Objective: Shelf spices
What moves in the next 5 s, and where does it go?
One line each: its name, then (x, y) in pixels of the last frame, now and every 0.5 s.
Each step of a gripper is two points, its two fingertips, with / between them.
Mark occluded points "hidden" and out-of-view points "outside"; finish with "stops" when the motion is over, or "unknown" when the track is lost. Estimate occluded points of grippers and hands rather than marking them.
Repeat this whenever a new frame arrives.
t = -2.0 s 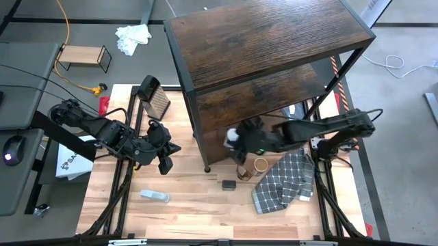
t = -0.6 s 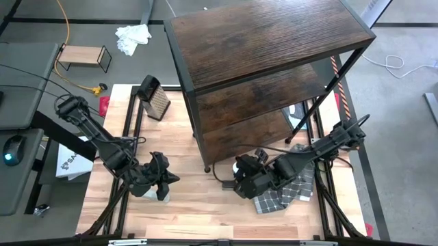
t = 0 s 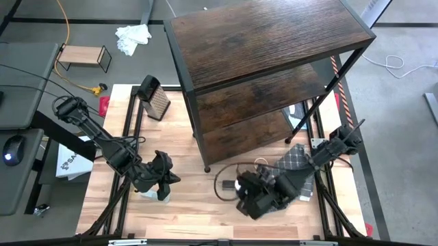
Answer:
dark wooden shelf unit: (259, 72) (259, 72) (259, 72) (259, 72) (259, 72) (259, 72) (257, 70) (248, 65) (240, 61) stops
white-capped spice bottle: (240, 185) (235, 204) (232, 205) hidden hidden (233, 207) stops
robot's left gripper: (180, 180)/(180, 180) (177, 186)/(177, 186) (175, 196)/(175, 196) (180, 194)/(180, 194) (196, 181)/(196, 181) (215, 168)/(215, 168) (214, 150)/(214, 150) (198, 139)/(198, 139) (180, 127)/(180, 127) (170, 181)/(170, 181) (167, 195)/(165, 200)
robot's right gripper: (236, 191)/(241, 183) (231, 211)/(235, 203) (227, 211)/(230, 202) (226, 211)/(231, 198) (230, 207)/(235, 196) (251, 186)/(251, 186) (253, 188)/(253, 188) (254, 189)/(254, 189) (254, 190)/(254, 190) (258, 201)/(258, 201) (238, 209)/(240, 205)

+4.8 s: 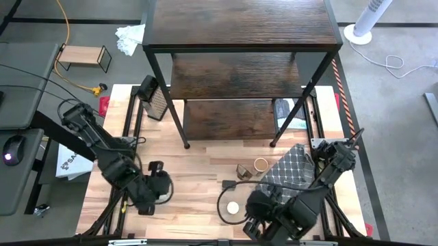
robot's left gripper: (166, 191)/(165, 193) (188, 200)/(182, 211) (207, 198)/(199, 212) (217, 175)/(210, 188) (222, 157)/(216, 169) (223, 167)/(215, 178) (237, 159)/(229, 169) (237, 160)/(229, 171) (245, 155)/(238, 167) (244, 159)/(237, 170) (243, 159)/(236, 170)
robot's right gripper: (246, 205)/(246, 205) (237, 214)/(243, 204) (256, 241)/(263, 229) outside/(265, 240) (257, 244)/(266, 235) (258, 245)/(267, 237) (256, 244)/(265, 235) stops

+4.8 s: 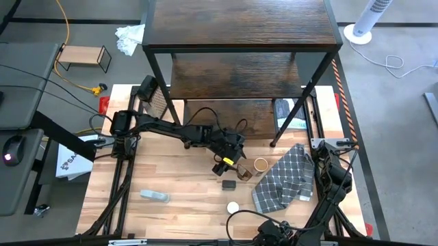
dark wooden shelf unit: (237, 61) (237, 61) (237, 61) (237, 61) (237, 61) (237, 61) (233, 59) (230, 58) stops
black spice tin: (229, 185) (229, 185) (229, 185) (229, 185) (229, 185) (215, 150) (208, 127) (205, 118) stops
robot's left gripper: (245, 159)/(238, 170) (220, 161)/(213, 173) (221, 175)/(219, 188) (225, 180)/(224, 193) (229, 180)/(229, 189) (217, 153)/(218, 159) (204, 119)/(209, 121) (202, 115)/(210, 118) (200, 108)/(209, 113) (220, 129)/(220, 129) (220, 122)/(220, 122)
robot's right gripper: (254, 244)/(263, 235) (254, 244)/(263, 235) (254, 243)/(263, 235) (254, 242)/(263, 234) (255, 242)/(264, 234) (242, 224)/(251, 217) (228, 194)/(238, 187) (227, 188)/(237, 180) (226, 182)/(236, 174) (227, 179)/(237, 171) (227, 174)/(237, 167)

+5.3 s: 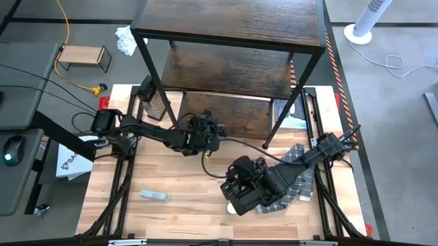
white-capped spice bottle: (233, 207) (233, 207) (233, 207) (233, 207) (233, 207) (233, 207) (233, 207) hidden hidden (237, 221) (239, 215)
robot's left gripper: (217, 118)/(217, 118) (210, 117)/(210, 117) (224, 141)/(224, 141) (194, 161)/(195, 163) (187, 166)/(186, 179) (188, 160)/(188, 174) (190, 155)/(191, 168) (188, 157)/(190, 169) stops
robot's right gripper: (227, 174)/(237, 167) (227, 174)/(238, 167) (235, 179)/(244, 170) (249, 192)/(259, 184) (236, 177)/(246, 170) (235, 189)/(245, 182) (231, 204)/(241, 198) (224, 211)/(234, 205) (226, 219)/(233, 208) (241, 239)/(244, 230) (234, 230)/(234, 229)

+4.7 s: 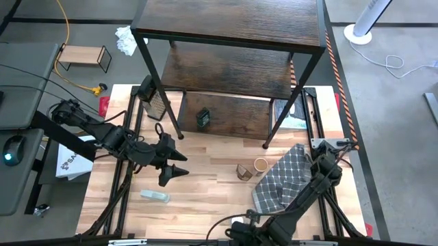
white-capped spice bottle: (237, 221) (239, 211) (241, 202) (238, 203) hidden hidden hidden hidden hidden hidden hidden
robot's left gripper: (187, 160)/(189, 172) (187, 158)/(189, 171) (188, 157)/(189, 171) (187, 161)/(187, 175) (187, 162)/(187, 176) (187, 162)/(187, 176) (187, 162)/(187, 176) (185, 159)/(184, 173) (183, 146)/(183, 161) (183, 134)/(186, 147) (183, 130)/(187, 143)
robot's right gripper: (235, 240)/(236, 237) (235, 222)/(235, 222) (235, 215)/(235, 214) (235, 210)/(249, 203) (231, 204)/(248, 200) (230, 206)/(246, 203) (234, 204)/(244, 203) (226, 190)/(235, 188) (219, 138)/(228, 136) (220, 121)/(228, 117) (222, 117)/(230, 114)

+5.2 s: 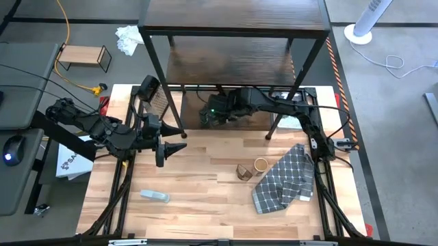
white-capped spice bottle: hidden (227, 116) (227, 116) (227, 115) (228, 113) (228, 113) (226, 113) (220, 113) (215, 113) stops
robot's right gripper: (222, 118)/(230, 115) (223, 118)/(232, 115) (222, 116)/(233, 113) (221, 113)/(233, 108) (218, 111)/(229, 104) (241, 125)/(241, 125) (240, 111)/(240, 111) (225, 107)/(226, 107) (234, 142)/(234, 142) (254, 163)/(262, 159) (260, 167)/(275, 164)

